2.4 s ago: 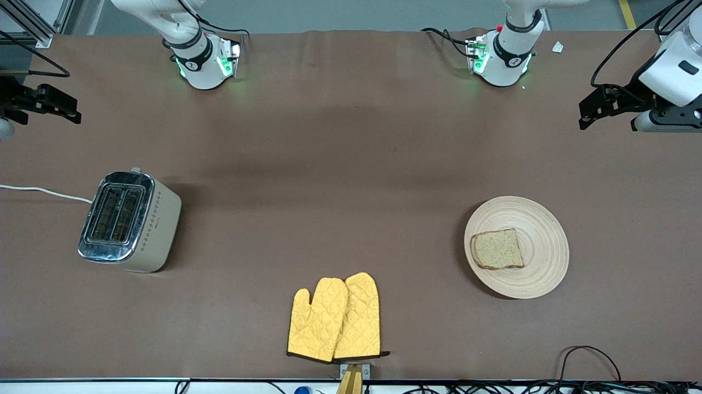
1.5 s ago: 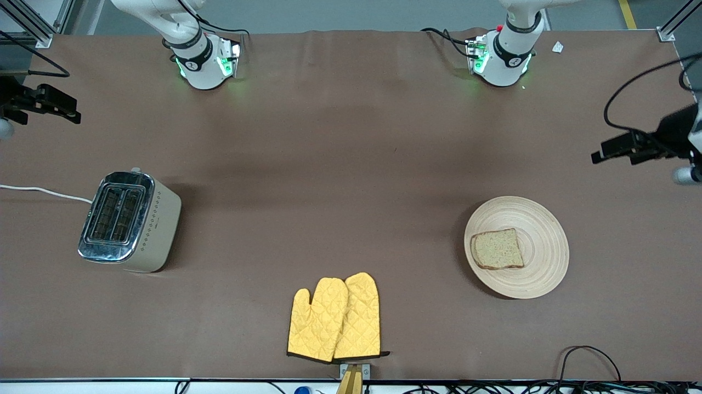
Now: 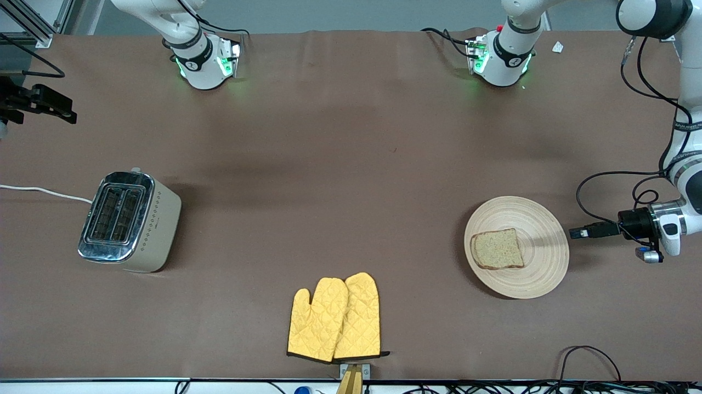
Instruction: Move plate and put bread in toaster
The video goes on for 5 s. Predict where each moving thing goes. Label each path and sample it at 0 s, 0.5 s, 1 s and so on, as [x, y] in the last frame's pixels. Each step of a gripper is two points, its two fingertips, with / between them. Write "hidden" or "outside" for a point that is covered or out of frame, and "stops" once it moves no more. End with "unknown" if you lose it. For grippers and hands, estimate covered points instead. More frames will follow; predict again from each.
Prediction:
round wooden plate: [517, 247] [517, 247] [517, 247] [517, 247] [517, 248] [517, 250] [501, 253] [469, 249] [419, 229] [371, 212] [340, 207]
slice of bread: [497, 250] [497, 250] [497, 250] [497, 250] [498, 252] [498, 257] [480, 259] [447, 253] [398, 233] [350, 217] [321, 213]
robot's left gripper: [571, 235]/[570, 233] [573, 246]/[573, 244] [570, 252]/[571, 250] [562, 253]/[563, 251] [555, 255]/[556, 254] [557, 257]/[557, 257] [544, 263]/[544, 264] [514, 266]/[515, 268] [460, 246]/[461, 247] [413, 227]/[415, 229] [377, 219]/[379, 220]
robot's right gripper: [25, 120]/[74, 119] [28, 120]/[77, 119] [29, 120]/[79, 119] [27, 120]/[76, 119] [39, 115]/[86, 113] [37, 107]/[84, 106] [24, 117]/[71, 119] [28, 129]/[73, 130] [37, 138]/[80, 139] [62, 159]/[102, 159] [113, 186]/[149, 184]

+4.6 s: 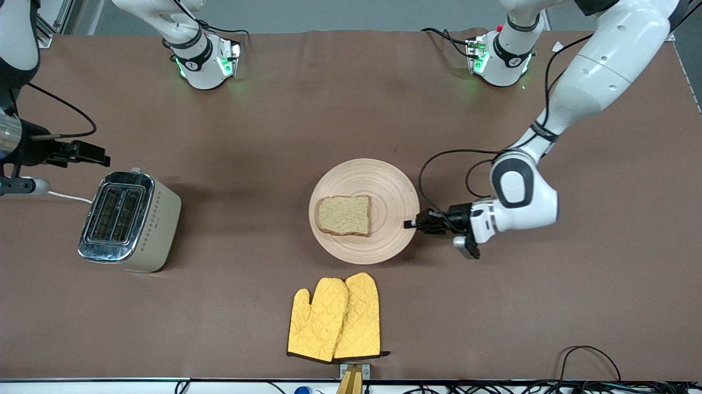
round wooden plate: [364, 211] [336, 207] [326, 209] stops
slice of bread: [343, 216] [318, 212] [308, 214] stops
robot's left gripper: [405, 226]/[407, 227] [374, 219]/[376, 220] [363, 219]/[364, 220] [362, 222]/[371, 226] [404, 249]/[417, 254] [460, 262]/[472, 267] [523, 258]/[537, 263] [562, 246]/[583, 246] [584, 209]/[619, 207] [589, 178]/[630, 173] [610, 168]/[659, 163]
robot's right gripper: [68, 163]/[107, 162] [124, 191]/[158, 190] [177, 205]/[207, 208] [234, 210]/[262, 217] [265, 211]/[289, 217] [271, 211]/[291, 216] [273, 212]/[290, 216] [276, 212]/[290, 215] [279, 211]/[290, 214] stops

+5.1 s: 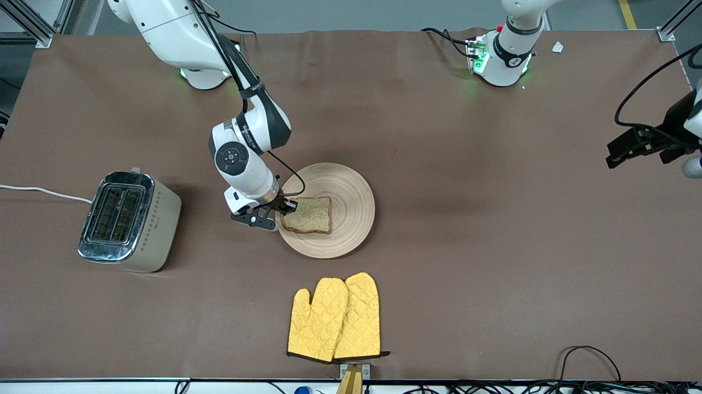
slice of bread: [306, 214] [264, 202] [185, 188] [102, 194] hidden hidden hidden hidden hidden hidden [120, 220]
robot's left gripper: [610, 164]/[660, 159] [591, 132]/[641, 127] [585, 126]/[634, 121] [579, 125]/[627, 123] [572, 123]/[619, 126] stops
robot's right gripper: [284, 211]/[284, 212] [247, 190]/[248, 190] [152, 175]/[154, 176] [59, 172]/[61, 173] [52, 190]/[53, 191] [59, 196]/[60, 196] [84, 200]/[85, 200] [89, 207]/[90, 207] [91, 209]/[105, 214] [105, 194]/[143, 210] [56, 153]/[94, 169]

